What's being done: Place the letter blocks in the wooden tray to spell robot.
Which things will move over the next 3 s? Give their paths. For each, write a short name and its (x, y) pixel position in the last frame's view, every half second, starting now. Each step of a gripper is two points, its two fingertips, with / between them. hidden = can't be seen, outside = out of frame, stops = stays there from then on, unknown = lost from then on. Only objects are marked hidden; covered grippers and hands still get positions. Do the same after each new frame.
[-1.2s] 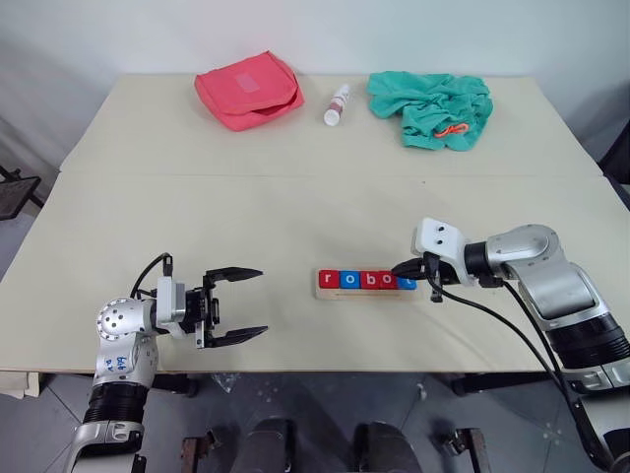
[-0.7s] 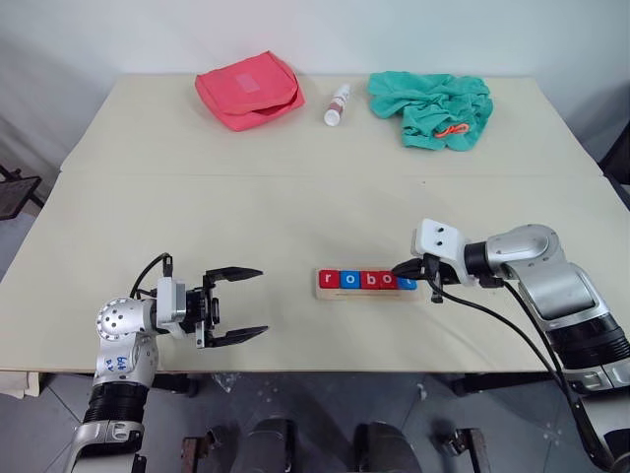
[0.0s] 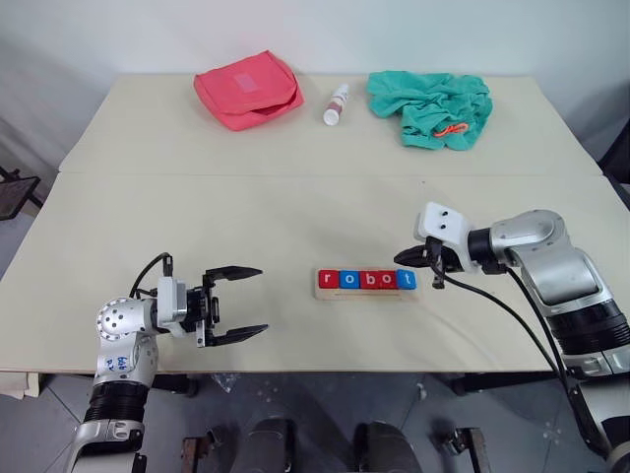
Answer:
red letter r block: (329, 279) (328, 272) (328, 266) stops
left gripper: (263, 271)/(269, 325) (263, 271)/(270, 325) (264, 271)/(271, 324) (266, 271)/(273, 324) (263, 269)/(271, 321) (246, 254)/(261, 304) (218, 231)/(242, 274)
right gripper: (394, 258)/(395, 261) (398, 262)/(399, 265) (398, 268)/(399, 271) (393, 278)/(394, 281) (401, 280)/(402, 284) (444, 274)/(443, 289) (499, 259)/(489, 302)

